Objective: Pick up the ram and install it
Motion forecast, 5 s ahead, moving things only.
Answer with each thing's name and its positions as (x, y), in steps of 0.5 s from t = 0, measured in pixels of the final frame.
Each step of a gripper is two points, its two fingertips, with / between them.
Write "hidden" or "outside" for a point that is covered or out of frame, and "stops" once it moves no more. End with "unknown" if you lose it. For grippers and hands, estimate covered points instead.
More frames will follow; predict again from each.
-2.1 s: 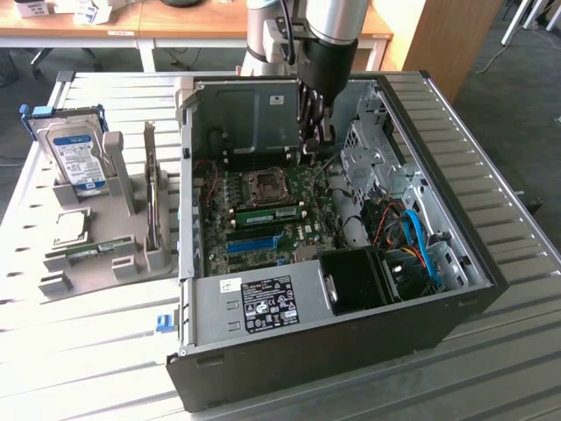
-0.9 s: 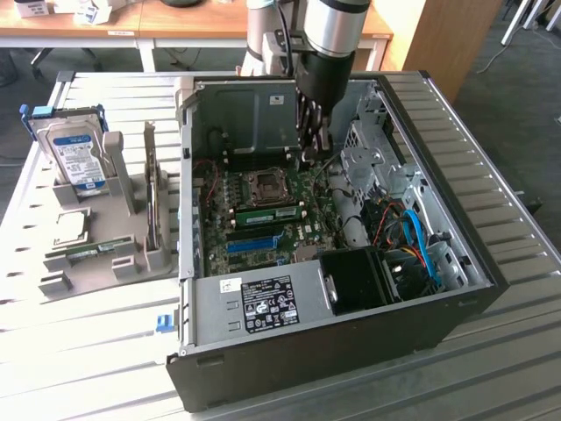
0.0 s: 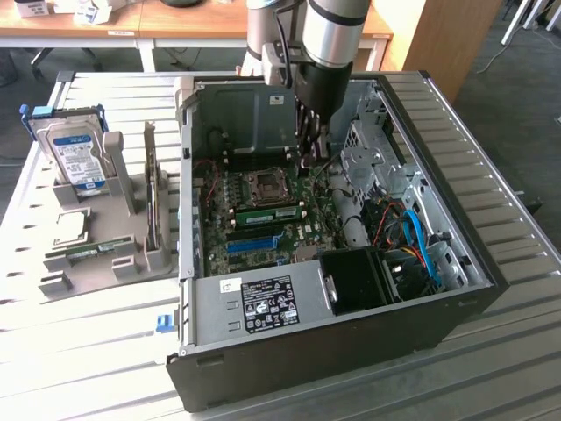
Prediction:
black robot gripper: (303, 177)/(302, 174) (303, 181)/(302, 177) (302, 185)/(301, 181) (302, 189)/(301, 185) (301, 192)/(300, 188) (300, 195)/(299, 191) (300, 198)/(299, 194) (299, 201)/(298, 197) (301, 202)/(300, 198) stops

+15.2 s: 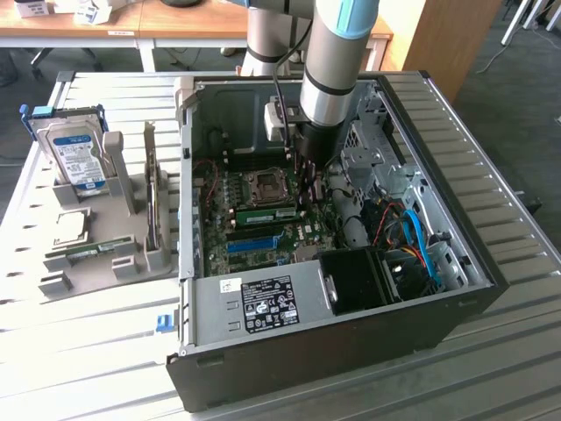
black robot gripper: (302, 210)/(301, 206) (302, 206)/(301, 203) (303, 202)/(302, 199) (304, 199)/(303, 195) (302, 198)/(301, 194) (299, 198)/(298, 195) (293, 199)/(292, 195) (286, 199)/(285, 196) (279, 200)/(278, 196) (272, 200)/(272, 197) (267, 201)/(266, 198)

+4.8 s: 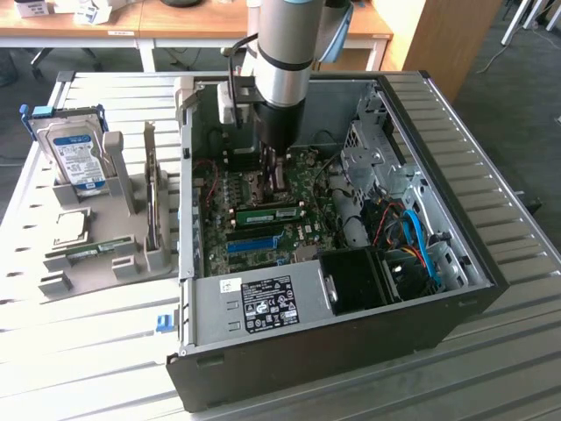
black robot gripper: (268, 201)/(267, 197) (265, 201)/(264, 198) (262, 202)/(261, 198) (258, 203)/(257, 199) (258, 204)/(257, 201) (258, 206)/(257, 202) (258, 208)/(257, 204) stops

